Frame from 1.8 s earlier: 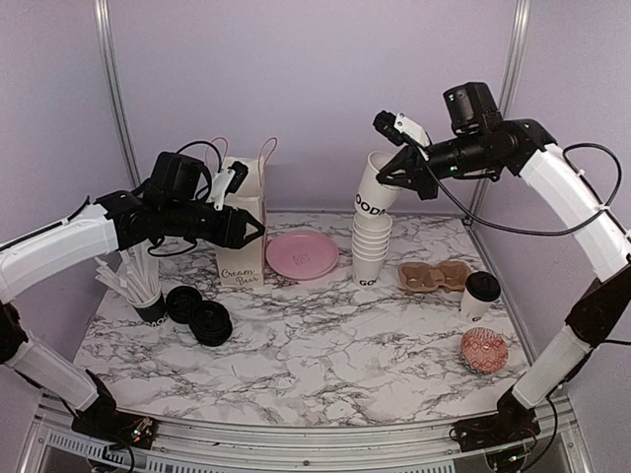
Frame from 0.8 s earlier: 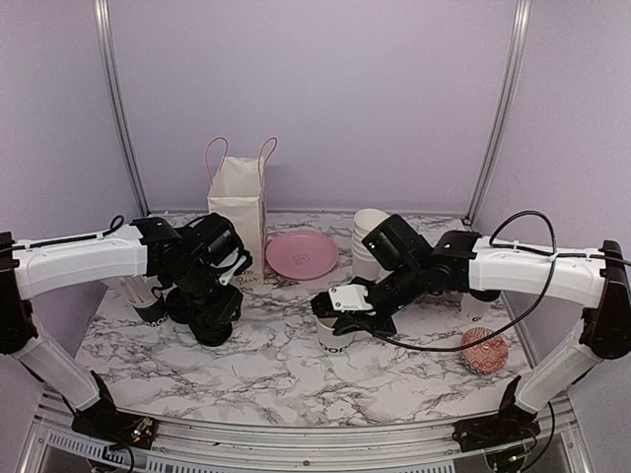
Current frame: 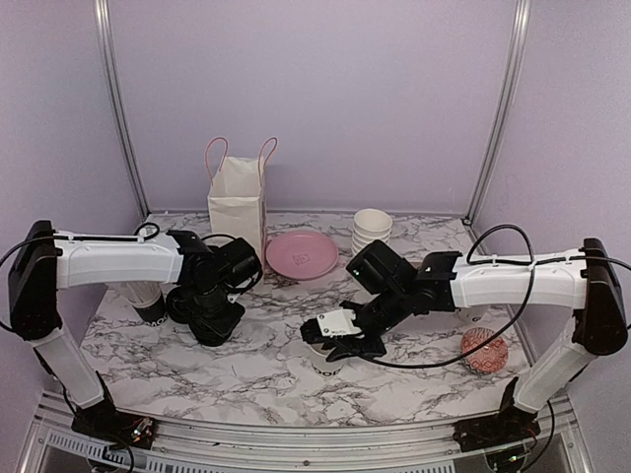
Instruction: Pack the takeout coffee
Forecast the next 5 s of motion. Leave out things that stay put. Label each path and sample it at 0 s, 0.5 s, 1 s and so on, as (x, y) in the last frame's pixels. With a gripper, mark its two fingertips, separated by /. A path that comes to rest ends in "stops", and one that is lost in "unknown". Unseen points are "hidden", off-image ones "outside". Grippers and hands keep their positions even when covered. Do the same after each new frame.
black cup lid: (209, 318) (209, 318) (209, 318) (213, 312) (230, 281) (256, 239) (280, 199) (287, 189) (288, 188) (290, 187) (300, 195)
robot's left gripper: (216, 322)/(229, 331) (220, 322)/(228, 328) (220, 325)/(226, 330) (223, 323)/(227, 326) (234, 305)/(238, 307) (278, 231)/(281, 232) (290, 193)/(292, 193) (292, 178)/(293, 177) (294, 181)/(295, 181) (296, 184)/(297, 183) (288, 198)/(294, 195)
robot's right gripper: (328, 360)/(325, 350) (330, 363)/(325, 350) (331, 363)/(326, 350) (332, 363)/(327, 350) (334, 359)/(328, 345) (355, 250)/(354, 219) (332, 216)/(324, 201) (311, 200)/(299, 187) (302, 196)/(290, 186) (296, 200)/(288, 192) (305, 204)/(298, 197)

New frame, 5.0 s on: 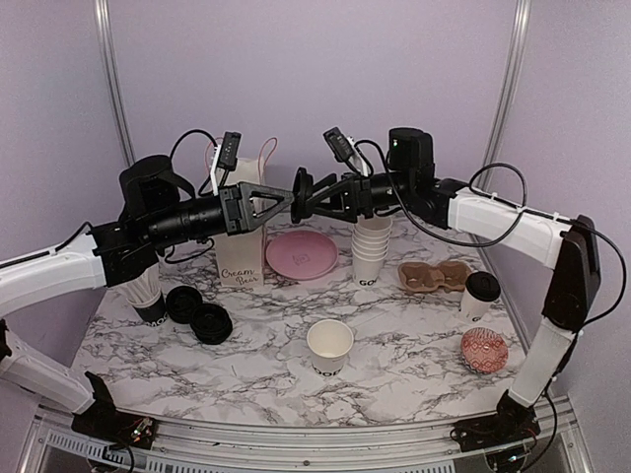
black cup lid: (301, 195) (337, 253) (339, 313) (337, 320) (331, 326) (323, 337) (322, 337) (322, 337) (321, 337) stops
robot's left gripper: (286, 200)/(292, 197) (258, 237)/(273, 239) (263, 237)/(277, 241) (263, 238)/(278, 242) (263, 243)/(278, 248) (262, 252)/(277, 257) (266, 286)/(280, 286) (286, 326)/(298, 321) (295, 332)/(306, 328) (299, 334)/(308, 331) (301, 330)/(307, 327)
robot's right gripper: (307, 206)/(301, 199) (343, 271)/(340, 246) (352, 333)/(343, 307) (349, 335)/(341, 310) (343, 341)/(333, 315) (341, 349)/(330, 311) (351, 313)/(349, 273) (359, 343)/(359, 334) (349, 333)/(347, 330) (343, 339)/(343, 338) (341, 337)/(342, 336)

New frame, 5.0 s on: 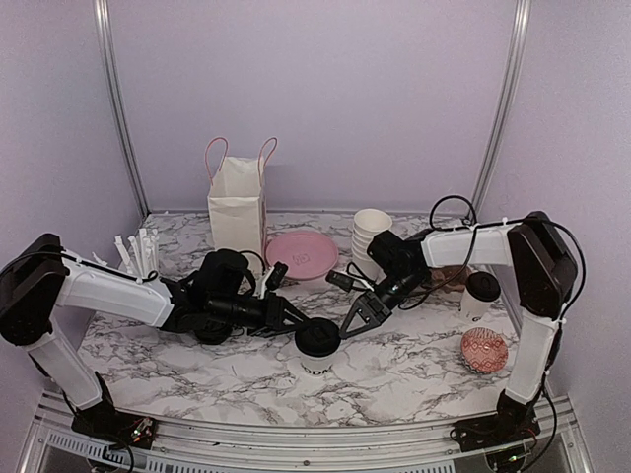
robot's left gripper: (301, 330)/(307, 327) (298, 317)/(311, 316) (275, 309)/(289, 307) (278, 340)/(293, 336) (286, 349)/(300, 345) (291, 351)/(303, 350) (282, 335)/(298, 337) (276, 328)/(294, 330) (273, 325)/(287, 327) (269, 336)/(280, 333) (282, 333)/(290, 329)
robot's right gripper: (341, 337)/(342, 336) (341, 335)/(342, 332) (342, 324)/(342, 320) (331, 313)/(332, 310) (328, 319)/(329, 317) (327, 322)/(328, 320) (328, 319)/(328, 314) (332, 323)/(332, 315) (331, 338)/(330, 329) (336, 343)/(336, 337) (334, 339)/(334, 333)

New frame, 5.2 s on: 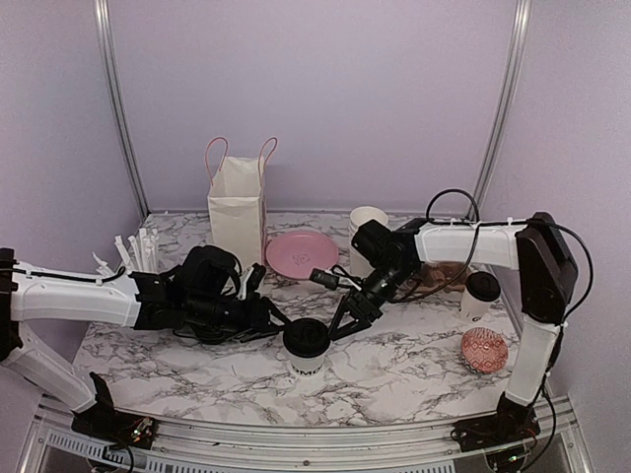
white paper cup: (307, 349) (307, 349) (307, 349) (309, 346) (309, 345) (308, 345) (308, 345) (308, 346) (309, 347) (354, 320) (412, 269)
black cup lid: (307, 337) (307, 337) (307, 337) (309, 334) (309, 333) (308, 333) (308, 333) (308, 335) (309, 335) (356, 307) (416, 255)
robot's left gripper: (278, 330)/(290, 325) (275, 335)/(283, 332) (280, 338)/(287, 336) (282, 333)/(288, 332) (284, 277)/(301, 278) (221, 212)/(242, 211) (227, 215)/(246, 214) (228, 214)/(246, 213) (227, 214)/(246, 213) (223, 212)/(242, 211) (219, 210)/(237, 208)
robot's right gripper: (332, 337)/(332, 333) (330, 339)/(331, 335) (330, 339)/(330, 336) (330, 340)/(331, 337) (338, 324)/(337, 308) (322, 345)/(311, 308) (313, 347)/(303, 312) (310, 348)/(302, 314) (308, 347)/(302, 319) (343, 320)/(341, 295) (417, 265)/(426, 248)

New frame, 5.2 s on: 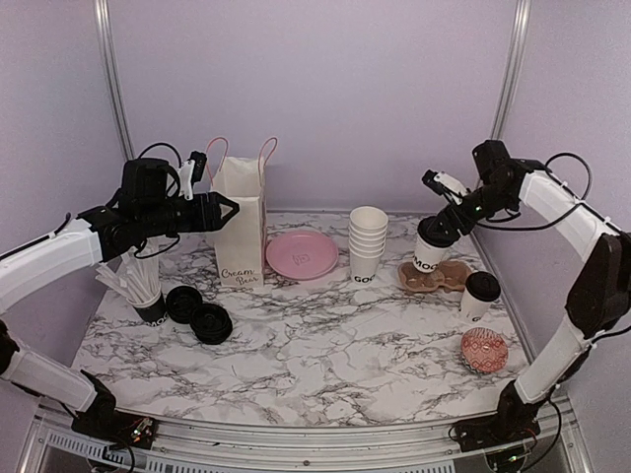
white paper cup: (432, 245) (433, 229) (428, 239) (425, 244) (424, 244) (424, 244) (424, 244) (424, 244) (424, 244) (424, 244) hidden
black cup lid: (437, 232) (435, 217) (430, 226) (426, 232) (426, 233) (426, 233) (426, 233) (426, 233) (426, 233) (426, 233) hidden
robot's left gripper: (219, 210)/(237, 208) (219, 209)/(236, 207) (216, 205)/(234, 203) (217, 206)/(235, 204) (189, 164)/(207, 159) (205, 160)/(229, 155) (205, 172)/(224, 169) (216, 179)/(218, 179) (219, 185)/(219, 185) (229, 191)/(229, 191) (225, 194)/(235, 192)
robot's right gripper: (429, 234)/(442, 220) (426, 217)/(442, 207) (422, 223)/(439, 213) (414, 233)/(436, 224) (421, 226)/(445, 216) (411, 235)/(432, 217) (413, 243)/(433, 224) (414, 244)/(429, 228) (425, 288)/(429, 283) (422, 286)/(423, 284) (412, 286)/(414, 284)

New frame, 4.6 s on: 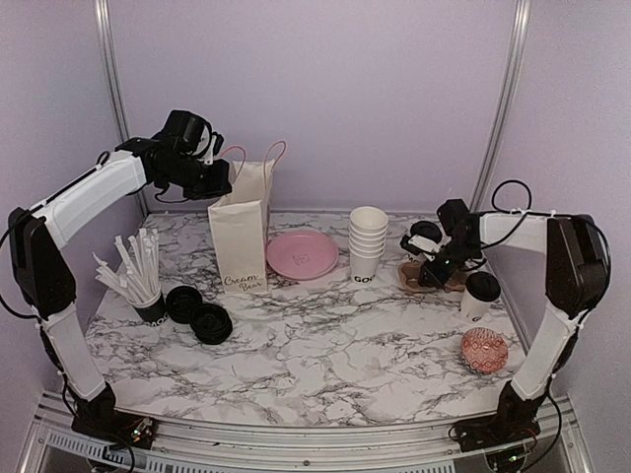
brown cardboard cup carrier: (435, 276) (424, 280) (417, 302) (427, 322) (433, 326) (433, 326) (424, 328) (422, 328) (422, 328) (422, 328) (416, 332)
robot's right gripper: (420, 284)/(421, 282) (406, 289)/(408, 288) (399, 331)/(400, 328) (424, 366)/(424, 362) (420, 322)/(420, 315) (431, 298)/(432, 297) (401, 306)/(402, 306) (404, 310)/(411, 292) (421, 320)/(431, 306) (418, 330)/(426, 319) (409, 333)/(413, 324)

